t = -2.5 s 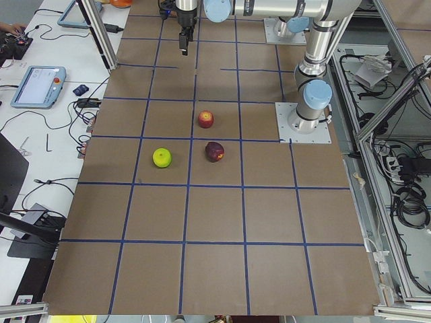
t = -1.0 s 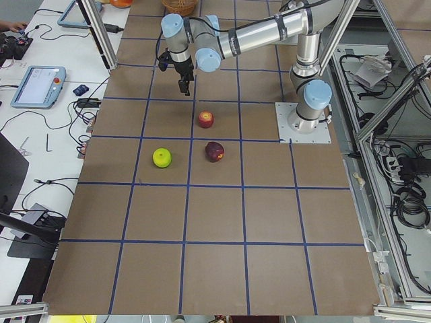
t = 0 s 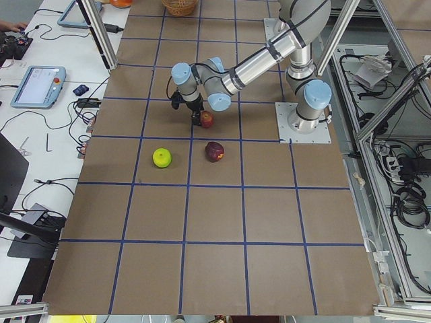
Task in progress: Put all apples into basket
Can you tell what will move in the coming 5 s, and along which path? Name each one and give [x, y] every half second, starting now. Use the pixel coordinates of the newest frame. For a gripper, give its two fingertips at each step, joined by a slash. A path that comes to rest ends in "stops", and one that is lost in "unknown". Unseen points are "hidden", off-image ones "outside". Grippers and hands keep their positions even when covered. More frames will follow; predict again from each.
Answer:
red-yellow apple: [206, 119] [202, 100] [198, 81] [200, 66] [201, 58] stops
robot's left gripper: [200, 126]/[202, 111] [204, 125]/[206, 113] [195, 87]/[197, 75] [195, 65]/[197, 54] [200, 62]/[201, 50] [188, 69]/[190, 57] [186, 103]/[193, 90] [196, 136]/[206, 122] [201, 152]/[213, 138] [208, 156]/[219, 142] [210, 161]/[219, 149]
robot's right gripper: outside outside outside outside outside [195, 4]/outside [190, 34]/[193, 24] [195, 56]/[197, 46] [201, 66]/[201, 55] stops

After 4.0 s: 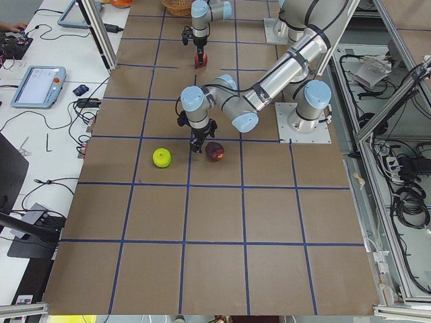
dark red apple: [214, 151] [212, 150] [209, 149] [204, 138] [191, 96] [186, 66] [198, 58] hidden hidden hidden [200, 57]
robot's left gripper: [201, 152]/[212, 138] [208, 156]/[219, 142] [210, 161]/[220, 149] [198, 148]/[207, 136] [182, 101]/[187, 89] [186, 69]/[189, 59] [201, 62]/[201, 52] [203, 61]/[201, 50] [188, 73]/[189, 59] [168, 115]/[176, 100] [159, 149]/[170, 135]
robot's right gripper: [201, 66]/[201, 55] [201, 65]/[201, 55] [201, 65]/[201, 54] [195, 56]/[196, 48] [185, 15]/[186, 8] outside outside outside [181, 4]/outside [188, 31]/[189, 21] [202, 56]/[204, 45]

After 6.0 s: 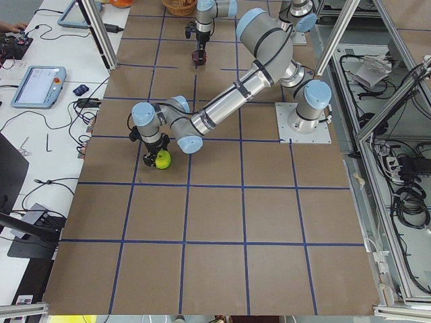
green apple: [162, 159] [165, 119] [169, 79] [176, 66] [184, 59] [191, 53] [191, 53] [191, 53] [190, 47] [187, 37] [185, 27]
robot's left gripper: [155, 166]/[166, 152] [159, 150]/[169, 137] [164, 90]/[170, 77] [180, 54]/[183, 43] [191, 56]/[193, 45] [189, 55]/[191, 43] [180, 61]/[185, 49] [186, 61]/[191, 49] [189, 57]/[194, 44] [195, 54]/[199, 41] [196, 53]/[199, 40]
robot's right gripper: [201, 63]/[202, 55] [189, 39]/[191, 32] [183, 6]/[182, 0] [181, 0]/outside [184, 0]/outside [187, 6]/outside [192, 31]/[192, 23] [194, 50]/[194, 41] [191, 56]/[191, 47] [192, 60]/[192, 50] [188, 47]/[188, 39]

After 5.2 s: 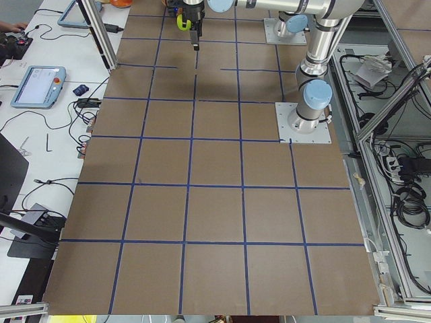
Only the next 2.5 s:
robot's right gripper: [184, 30]/[185, 22] outside outside outside outside outside

